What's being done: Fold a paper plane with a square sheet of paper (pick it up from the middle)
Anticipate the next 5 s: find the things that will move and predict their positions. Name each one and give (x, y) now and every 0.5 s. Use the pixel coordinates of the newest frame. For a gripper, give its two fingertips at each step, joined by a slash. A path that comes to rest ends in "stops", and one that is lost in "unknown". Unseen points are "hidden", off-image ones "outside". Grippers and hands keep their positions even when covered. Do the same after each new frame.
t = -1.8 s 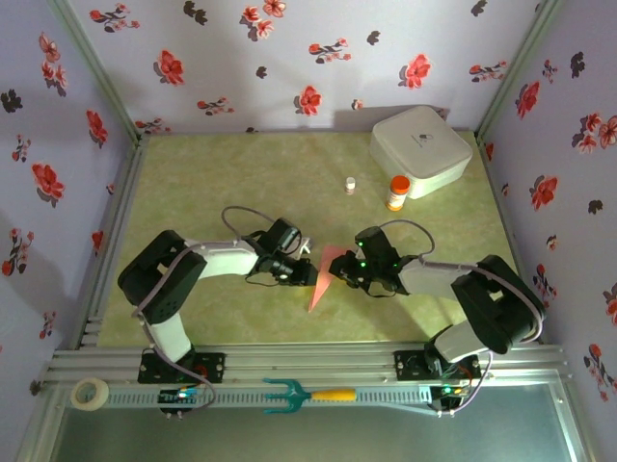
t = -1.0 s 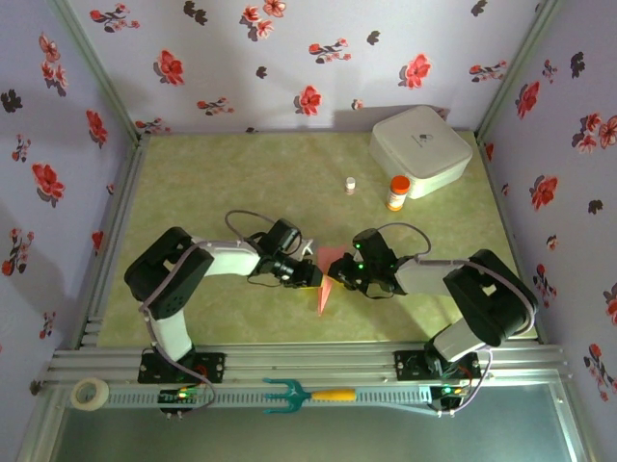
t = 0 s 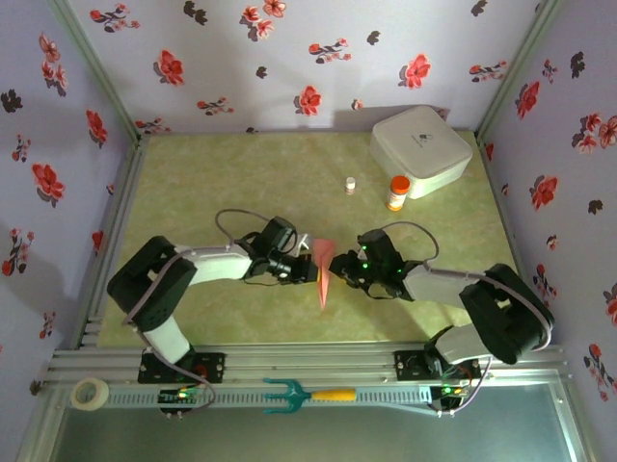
pink paper plane: (323, 265) (307, 264) stops
robot's left gripper: (319, 279)/(320, 279) (297, 271)/(300, 271) (289, 276)/(292, 277) (291, 275)/(298, 277) (293, 276)/(301, 277) (294, 276)/(302, 278) (299, 268)/(309, 270) (299, 269)/(308, 271) (296, 273)/(306, 276) stops
robot's right gripper: (330, 269)/(335, 273) (331, 265)/(337, 270) (331, 266)/(338, 272) (328, 271)/(335, 276) (323, 269)/(330, 275) (312, 259)/(318, 263) stops

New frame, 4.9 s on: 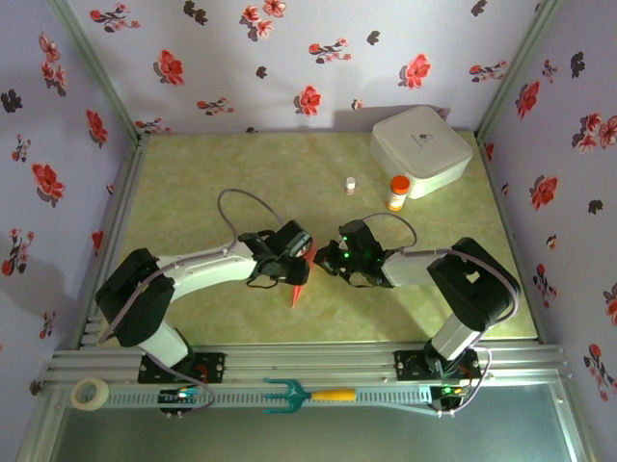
robot's right gripper: (314, 261)/(314, 261) (314, 261)/(314, 261) (314, 261)/(314, 262) (314, 261)/(314, 262) (314, 261)/(315, 262) (314, 261)/(315, 262) (313, 261)/(315, 263) (333, 250)/(342, 256) (344, 258)/(353, 265) stops

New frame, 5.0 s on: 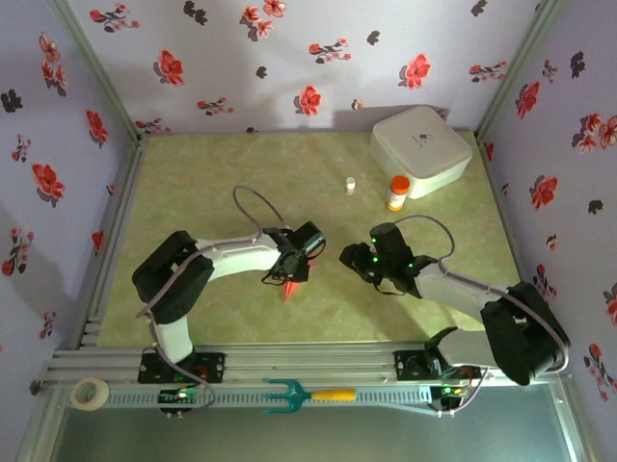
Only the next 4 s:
robot's left gripper: (289, 273)/(296, 274) (288, 273)/(301, 272) (288, 273)/(303, 271) (286, 274)/(302, 271) (284, 262)/(302, 258) (211, 234)/(246, 228) (160, 235)/(195, 227) (171, 224)/(205, 221) (164, 219)/(197, 215)
robot's right gripper: (342, 258)/(352, 265) (343, 260)/(353, 267) (343, 262)/(352, 270) (343, 260)/(353, 268) (352, 258)/(361, 266) (396, 217)/(427, 225) (415, 221)/(445, 225) (419, 213)/(452, 220) (421, 212)/(454, 220)

